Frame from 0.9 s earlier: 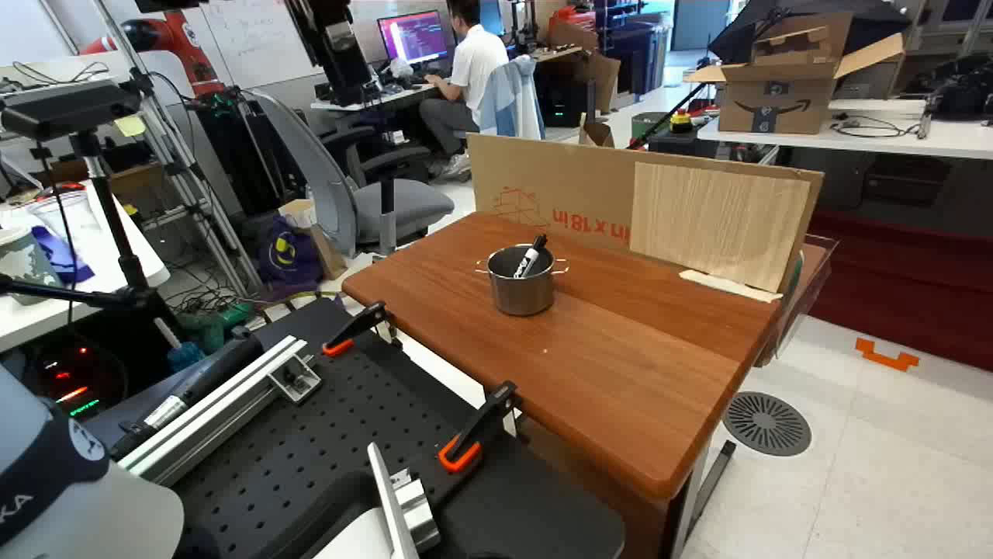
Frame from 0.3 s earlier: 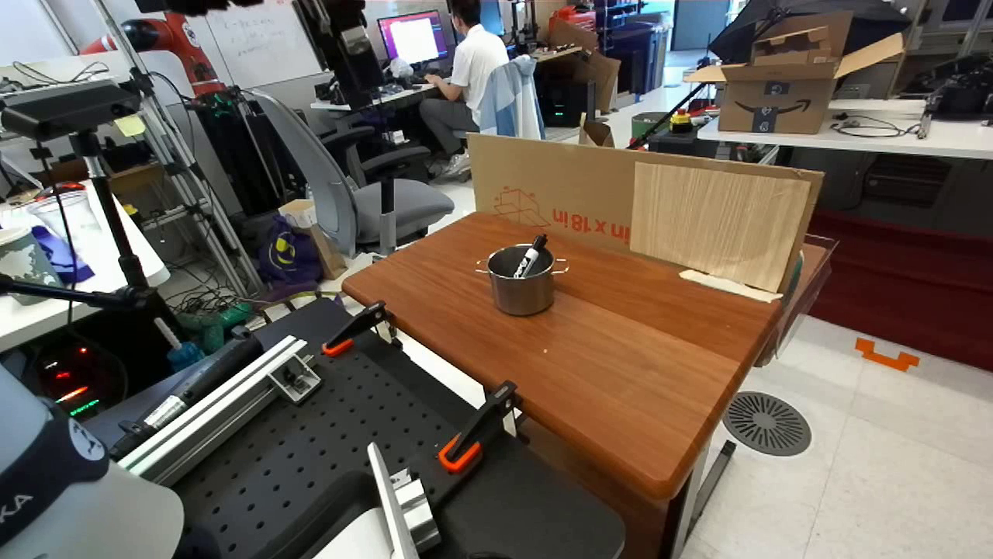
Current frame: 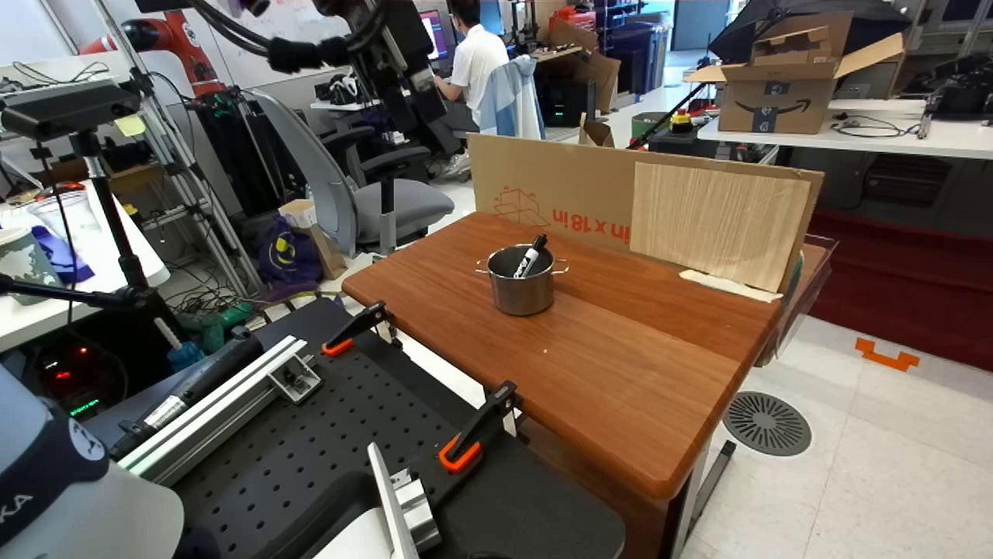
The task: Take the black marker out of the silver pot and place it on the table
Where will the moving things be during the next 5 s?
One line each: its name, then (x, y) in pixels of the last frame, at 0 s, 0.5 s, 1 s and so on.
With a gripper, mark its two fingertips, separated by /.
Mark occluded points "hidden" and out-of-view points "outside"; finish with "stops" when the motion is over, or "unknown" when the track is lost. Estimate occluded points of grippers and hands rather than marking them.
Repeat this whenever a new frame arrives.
black and white marker: (526, 262) (526, 262) (526, 262) (526, 262) (526, 262) (526, 262) (526, 262) (526, 264) (523, 259) (519, 221) (513, 199)
gripper: (438, 117)/(411, 128) (508, 150)/(469, 147) (532, 194)/(493, 177) (530, 193)/(492, 171) (540, 228)/(502, 199) (544, 249)/(505, 221) (549, 255)/(516, 232) (542, 251)/(532, 244) (540, 246)/(532, 240) (542, 199)/(533, 194) (538, 166)/(529, 162)

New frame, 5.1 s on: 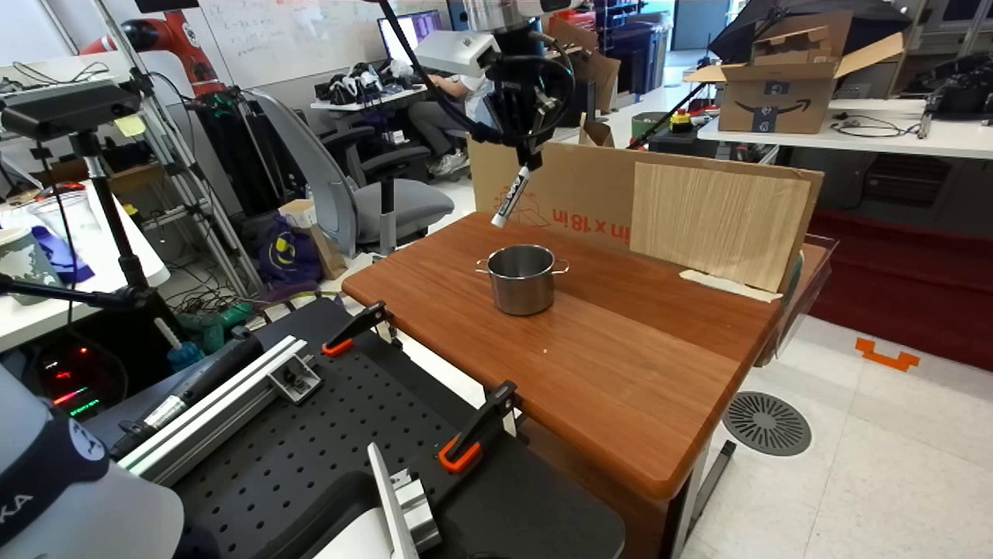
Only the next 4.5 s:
black and white marker: (512, 197) (499, 213) (485, 226) (473, 240) (470, 250) stops
gripper: (536, 167)/(528, 164) (520, 189)/(512, 186) (504, 205)/(497, 201) (495, 226)/(488, 222) (495, 244)/(488, 240) (502, 247)/(485, 239) (510, 243)/(478, 228) (513, 219)/(481, 206) stops

